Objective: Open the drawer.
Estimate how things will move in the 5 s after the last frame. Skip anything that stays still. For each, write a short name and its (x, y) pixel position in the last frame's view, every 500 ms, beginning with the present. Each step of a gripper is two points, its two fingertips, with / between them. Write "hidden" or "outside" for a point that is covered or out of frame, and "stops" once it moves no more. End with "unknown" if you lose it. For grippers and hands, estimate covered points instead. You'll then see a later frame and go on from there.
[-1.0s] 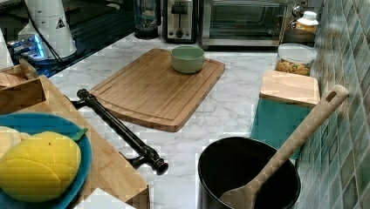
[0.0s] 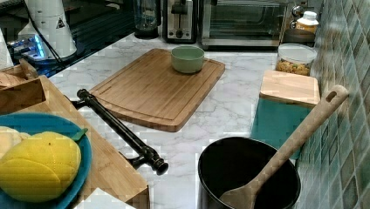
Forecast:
wooden drawer with black handle: (65, 161) (65, 161) (65, 161) (65, 161) (65, 161) (65, 161) (65, 161) (65, 161) (66, 160) (69, 158) (82, 152)
black two-finger robot gripper: outside outside (149, 47)/(184, 42) (142, 74)/(178, 66) (129, 92)/(165, 84) (116, 110)/(152, 102) (112, 118)/(149, 110) (110, 124)/(148, 116) (110, 129)/(148, 122) (112, 135)/(150, 128) (125, 132)/(162, 126)

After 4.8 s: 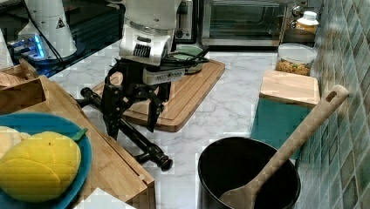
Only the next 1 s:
wooden drawer with black handle: (71, 158) (100, 143) (129, 129)
black two-finger robot gripper: (113, 139)/(150, 132) (142, 121)/(178, 117) (171, 104)/(207, 103)

